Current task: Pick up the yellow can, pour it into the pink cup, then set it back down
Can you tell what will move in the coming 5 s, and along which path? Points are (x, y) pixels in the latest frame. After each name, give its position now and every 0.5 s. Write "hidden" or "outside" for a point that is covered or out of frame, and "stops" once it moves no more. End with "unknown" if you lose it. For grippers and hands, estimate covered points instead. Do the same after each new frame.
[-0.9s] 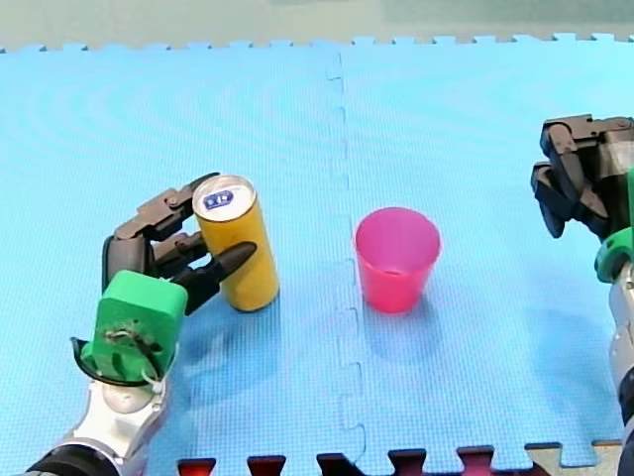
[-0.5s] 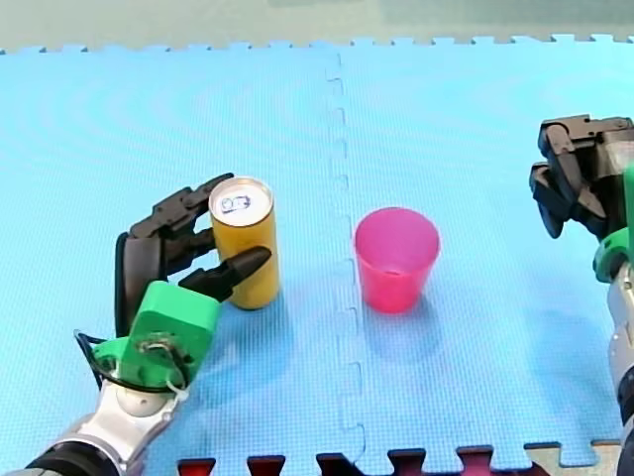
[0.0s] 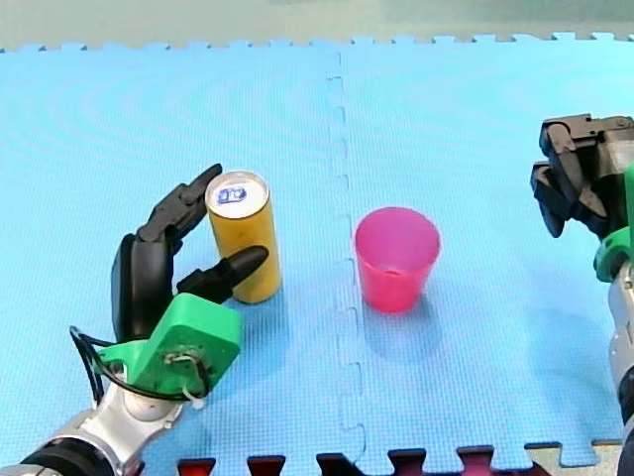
robot's left hand: (240, 221) (226, 215) (192, 208) (185, 240) (180, 252) (141, 214) (126, 180) (129, 168) (135, 173) (136, 179) (140, 190)

